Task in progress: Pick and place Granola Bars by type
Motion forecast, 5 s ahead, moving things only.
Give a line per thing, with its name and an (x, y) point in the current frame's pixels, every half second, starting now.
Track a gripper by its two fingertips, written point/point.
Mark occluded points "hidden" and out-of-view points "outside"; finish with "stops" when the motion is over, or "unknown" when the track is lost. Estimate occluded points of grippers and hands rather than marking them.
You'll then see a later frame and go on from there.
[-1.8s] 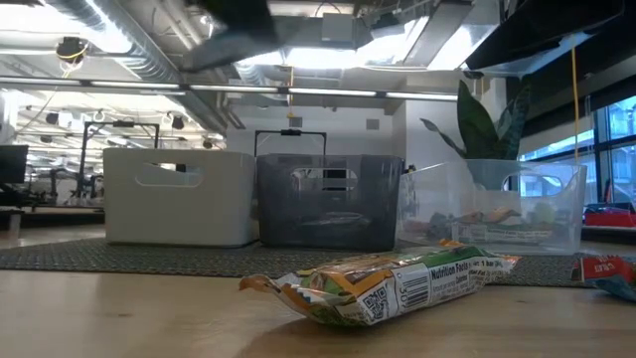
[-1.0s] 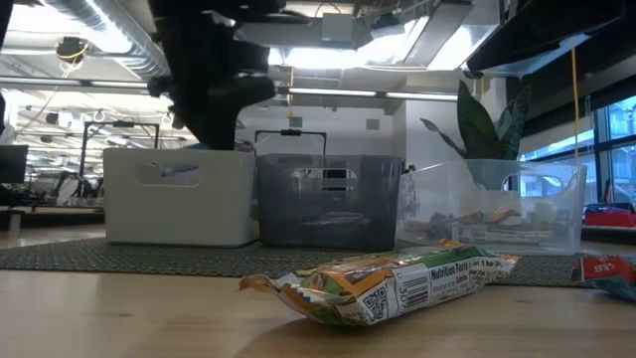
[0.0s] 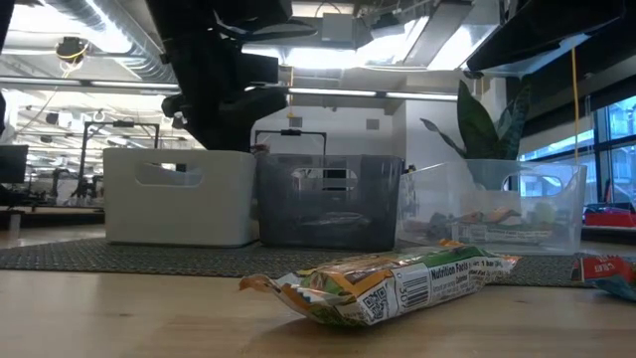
blue and red Clif bar: (612, 275) (612, 275) (612, 275) (612, 275) (612, 275) (611, 275) (610, 275) (608, 275) (619, 243) (577, 107) hidden
green and orange granola bar: (383, 284) (383, 284) (383, 284) (383, 284) (383, 284) (383, 284) (383, 284) (383, 284) (395, 284) stops
robot's left gripper: (237, 172)/(245, 175) (243, 165)/(252, 170) (290, 133)/(301, 135) (336, 93)/(347, 87) (336, 92)/(347, 87) (336, 92)/(346, 87) (336, 92)/(346, 87) (335, 93)/(346, 88) (336, 93)/(346, 88) (336, 90)/(345, 85) (452, 63)/(469, 51)
robot's right gripper: (481, 56)/(470, 67) (498, 40)/(477, 56) outside/(614, 63) outside outside outside outside outside outside (623, 125)/(578, 138) outside

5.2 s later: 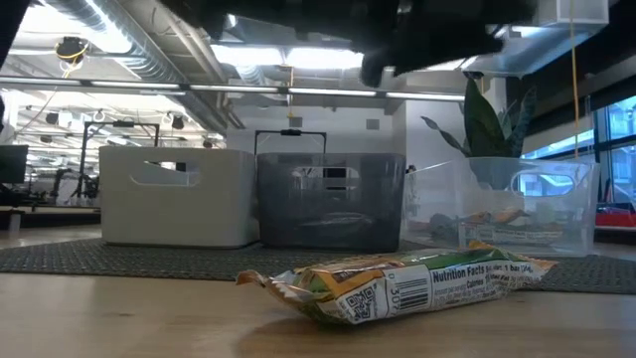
blue and red Clif bar: hidden hidden hidden hidden hidden hidden hidden (433, 22) (293, 89) (241, 134) (223, 155)
robot's left gripper: (507, 43)/(536, 15) outside outside outside outside outside outside (467, 12)/outside (287, 136)/(299, 134) (224, 174)/(236, 175) (206, 180)/(219, 181)

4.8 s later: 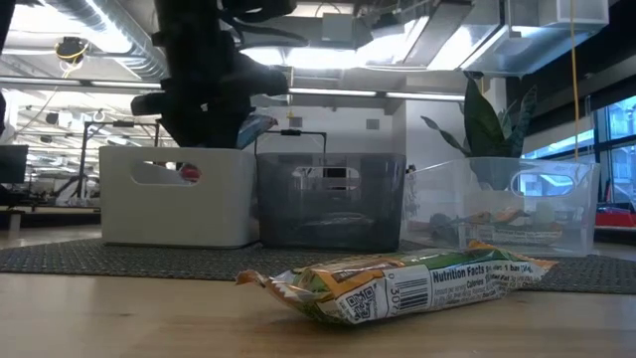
blue and red Clif bar: (227, 148) (219, 166) (219, 170) hidden hidden hidden hidden hidden hidden hidden hidden
robot's left gripper: (211, 180)/(224, 180) (195, 203)/(207, 206) (196, 206)/(206, 209) (198, 202)/(213, 207) (222, 148)/(234, 149) (264, 74)/(275, 69) outside outside outside outside outside
robot's right gripper: outside outside outside outside outside/(471, 2) (581, 56)/(432, 113) (531, 173)/(405, 189) (535, 197)/(411, 213) (483, 213)/(399, 216) (484, 295)/(399, 272) (465, 293)/(416, 280)

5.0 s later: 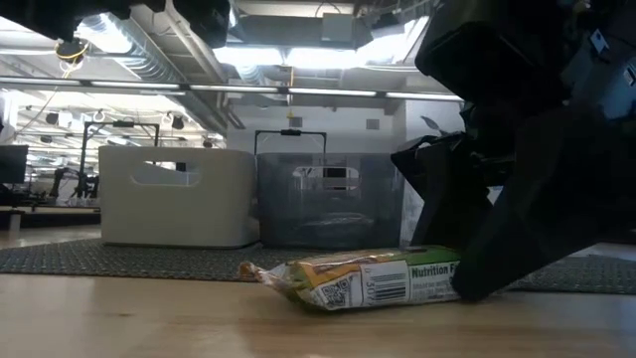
green and orange granola bar: (391, 277) (393, 274) (418, 279) (421, 280) (421, 280) (421, 280) (421, 280) (425, 277) (419, 219) (456, 141) (473, 128)
robot's right gripper: (465, 293)/(416, 280) (461, 292)/(419, 280) (463, 208)/(421, 211) (490, 172)/(447, 182) (513, 195)/(456, 205) (506, 163)/(416, 187) (473, 281)/(403, 265) (455, 291)/(419, 280) (444, 241)/(416, 238) (438, 91)/(430, 99) (475, 149)/(479, 149)

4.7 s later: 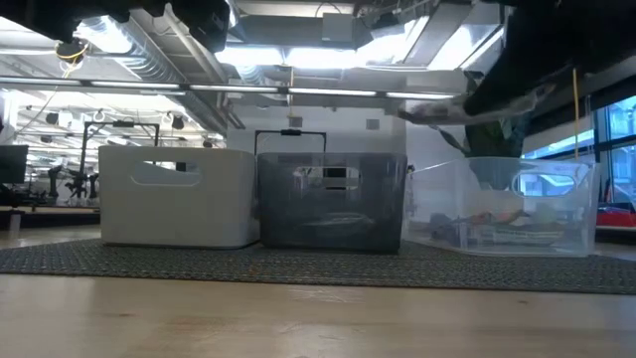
green and orange granola bar: (475, 107) (471, 142) (468, 176) (464, 210) (465, 213) (466, 215) (462, 215) (459, 216) stops
robot's left gripper: outside outside outside outside (297, 39)/outside (296, 99)/(305, 77) (263, 127)/(280, 116) (260, 146)/(271, 150) (270, 192)/(264, 201) (284, 202)/(275, 211) (281, 217)/(273, 226)
robot's right gripper: (466, 110)/(466, 114) (475, 175)/(480, 174) (479, 201)/(484, 200) (466, 199)/(476, 198) (468, 202)/(478, 200) (461, 199)/(469, 195) (451, 197)/(460, 194) (443, 195)/(452, 192) stops

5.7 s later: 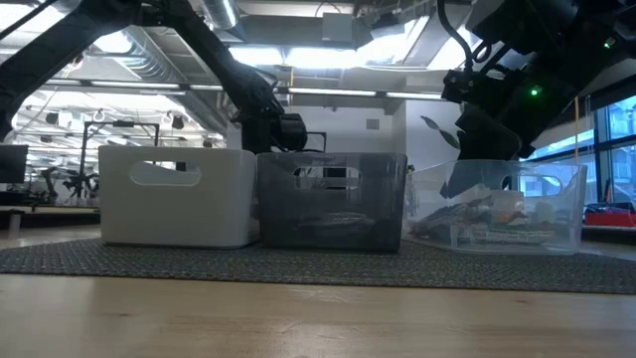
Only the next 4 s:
dark-wrapped granola bar: hidden hidden hidden (296, 182) (362, 66) (381, 37) (383, 31) (379, 27) (383, 25)
robot's left gripper: (256, 224)/(259, 229) (255, 226)/(256, 228) (257, 213)/(259, 215) (302, 176)/(303, 173) (375, 59)/(368, 50) (398, 5)/outside (410, 16)/(400, 7) (412, 27)/(404, 18) (416, 6)/outside
robot's right gripper: (445, 197)/(454, 193) (445, 197)/(454, 194) (445, 197)/(453, 193) (424, 185)/(429, 179) (391, 146)/(397, 140) (384, 92)/(389, 90) (375, 58)/(380, 60) (374, 39)/(379, 42) (388, 27)/(393, 29)

